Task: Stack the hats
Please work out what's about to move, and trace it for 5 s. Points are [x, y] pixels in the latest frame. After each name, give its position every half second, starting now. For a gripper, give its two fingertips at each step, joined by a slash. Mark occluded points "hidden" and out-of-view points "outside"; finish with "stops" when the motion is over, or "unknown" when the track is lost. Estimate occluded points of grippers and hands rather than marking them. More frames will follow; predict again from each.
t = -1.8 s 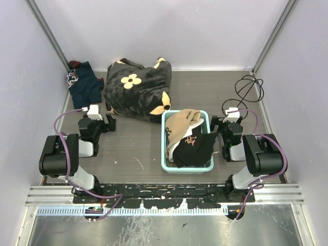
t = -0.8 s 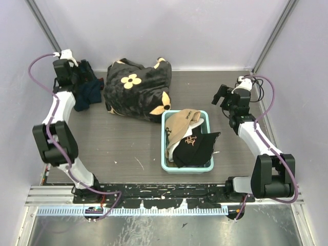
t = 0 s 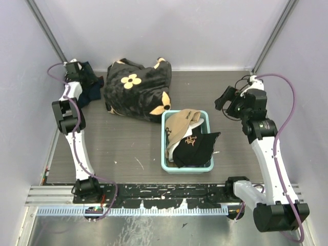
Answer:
navy garment: [85, 86] [83, 92] [83, 121] [83, 127] [83, 127] [83, 127] [81, 127] [73, 126] stops
dark floral blanket: [139, 91] [139, 91] [139, 91] [139, 91] [139, 91] [139, 91] [124, 90] [94, 88] [90, 87] stops
robot's left gripper: [85, 85]/[96, 78] [83, 98]/[92, 88] [85, 130]/[96, 120] [83, 120]/[94, 108] [146, 71]/[157, 66] [165, 94]/[178, 90] [147, 97]/[158, 93] [109, 91]/[119, 82] [117, 93]/[128, 87] [133, 137]/[146, 134] [139, 138]/[153, 135]
robot's right gripper: [217, 101]/[234, 108] [217, 99]/[234, 107] [213, 92]/[228, 99] [212, 91]/[227, 98] [209, 85]/[224, 92] [215, 86]/[231, 93] [216, 87]/[233, 94] [215, 90]/[232, 97] [215, 105]/[232, 112] [208, 135]/[225, 140] [203, 135]/[211, 137]

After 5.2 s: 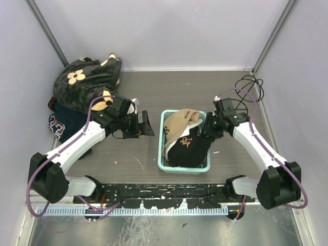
teal plastic bin: [184, 142] [180, 123] [172, 97] [175, 90] [181, 89] [188, 90] stops
black wire hat stand: [243, 97] [243, 97] [243, 97] [243, 97] [243, 97] [243, 97] [243, 97] [243, 97] [244, 98] [244, 91] [233, 73]
black cap: [190, 149] [184, 125] [175, 96] [177, 88] [185, 88] [195, 88] [198, 88] stops
tan cap: [178, 128] [173, 108] [168, 82] [171, 74] [176, 74] [180, 75] stops
white cap: [182, 135] [177, 115] [169, 89] [170, 82] [176, 83] [183, 85] stops
purple cap: hidden hidden [183, 106] [184, 98] [190, 96] [196, 96] stops
robot's left gripper: [139, 136]/[154, 134] [126, 127]/[140, 123] [128, 126]/[142, 121] [129, 119]/[143, 114] [137, 103]/[149, 98] [158, 106]/[169, 99] [157, 89]/[167, 81] [157, 89]/[166, 82] [145, 81]/[155, 75] [138, 100]/[149, 96] [131, 106]/[143, 102]
robot's right gripper: [202, 135]/[208, 136] [195, 114]/[198, 114] [190, 80]/[194, 81] [196, 60]/[212, 65] [195, 74]/[210, 78] [226, 99]/[246, 107] [255, 84]/[272, 95] [253, 76]/[267, 86] [255, 81]/[258, 83] [254, 82]/[258, 84] [263, 58]/[268, 61]

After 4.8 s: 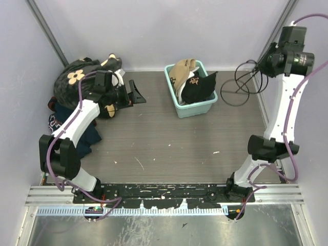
black wire hat stand: [244, 83] [219, 62] [174, 76] [161, 107] [160, 130] [159, 133] [159, 131] stops
robot's left gripper: [134, 105]/[145, 101] [121, 103]/[134, 99] [104, 109]/[117, 101] [96, 110]/[109, 100] [99, 100]/[111, 92] [102, 102]/[113, 93] [103, 102]/[114, 94] [105, 103]/[115, 95] [108, 105]/[119, 97] stops
robot's right gripper: [258, 68]/[262, 71] [257, 45]/[262, 48] [193, 59]/[197, 61] [169, 92]/[174, 92] [159, 114]/[164, 113] [159, 114]/[164, 113] [157, 115]/[163, 114] [158, 108]/[168, 107] [214, 81]/[227, 85] [211, 77]/[221, 81] [209, 73]/[209, 74]

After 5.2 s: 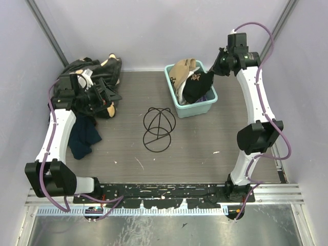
black cap: [198, 86] [205, 69] [176, 80] [157, 94] [157, 113] [161, 119] [165, 122] [166, 123] [162, 123] stops
robot's left gripper: [110, 105]/[121, 97] [115, 104]/[123, 95] [112, 106]/[120, 97] [109, 108]/[117, 99] [109, 111]/[116, 102] [109, 113]/[117, 103] [111, 118]/[118, 108] [112, 119]/[119, 109] [114, 125]/[121, 115] [114, 126]/[122, 116] [124, 117]/[135, 112]
robot's right gripper: [211, 71]/[212, 72] [224, 58]/[225, 59] [203, 70]/[203, 70] [184, 84]/[184, 84] [182, 105]/[182, 106] [186, 112]/[186, 112] [188, 118]/[190, 120] [188, 122]/[194, 127] [193, 118]/[202, 123] [195, 93]/[205, 97] [194, 92]/[204, 96]

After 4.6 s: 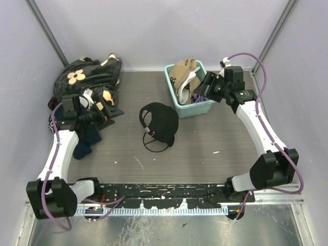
black wire hat stand: [159, 129] [159, 129] [159, 129] [159, 129] [158, 129] [158, 129] [157, 129] [156, 128] [155, 127] [151, 126] [147, 128]
black cap: [160, 122] [160, 122] [160, 123] [160, 123] [160, 123] [160, 124] [159, 123] [158, 123] [156, 122] [152, 121] [148, 122]
tan cap: [181, 76] [181, 76] [181, 76] [182, 77] [182, 78] [182, 78] [182, 78] [182, 75] [185, 64] [193, 48] [187, 59]
robot's left gripper: [115, 121]/[123, 112] [128, 121]/[140, 116] [134, 121]/[145, 116] [143, 120]/[144, 119] [142, 120]/[143, 119] [142, 120]/[144, 119] [141, 120]/[143, 119] [141, 119]/[142, 119] [139, 118]/[140, 118] [135, 117]/[136, 116] [131, 120]/[132, 119]
robot's right gripper: [195, 92]/[205, 95] [194, 91]/[204, 95] [197, 89]/[207, 94] [195, 86]/[204, 90] [170, 79]/[178, 80] [173, 89]/[181, 90] [175, 85]/[182, 87] [177, 88]/[177, 88] [191, 68]/[191, 68] [200, 63]/[200, 63] [196, 74]/[196, 74]

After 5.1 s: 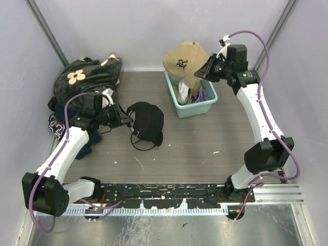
black wire hat stand: [146, 128] [146, 128] [145, 128] [143, 128] [140, 128] stops
tan cap: [186, 63] [185, 69] [185, 68] [185, 59] [174, 57] [153, 80] [137, 98] [139, 115] [143, 121] [145, 125] [145, 125]
robot's left gripper: [129, 122]/[133, 120] [126, 124]/[131, 121] [127, 122]/[127, 122] [123, 128]/[123, 128] [121, 123]/[121, 123] [120, 119]/[120, 119] [121, 119]/[121, 119] [121, 119]/[121, 119] [122, 123]/[122, 123] [122, 124]/[122, 124] [119, 122]/[120, 121]
robot's right gripper: [196, 74]/[196, 75] [195, 79]/[196, 79] [195, 82]/[195, 82] [197, 72]/[197, 72] [190, 64]/[191, 65] [176, 89]/[176, 90] [165, 100]/[165, 101] [164, 118]/[164, 119] [165, 130]/[165, 130] [170, 134]/[170, 135] [169, 131]/[169, 132]

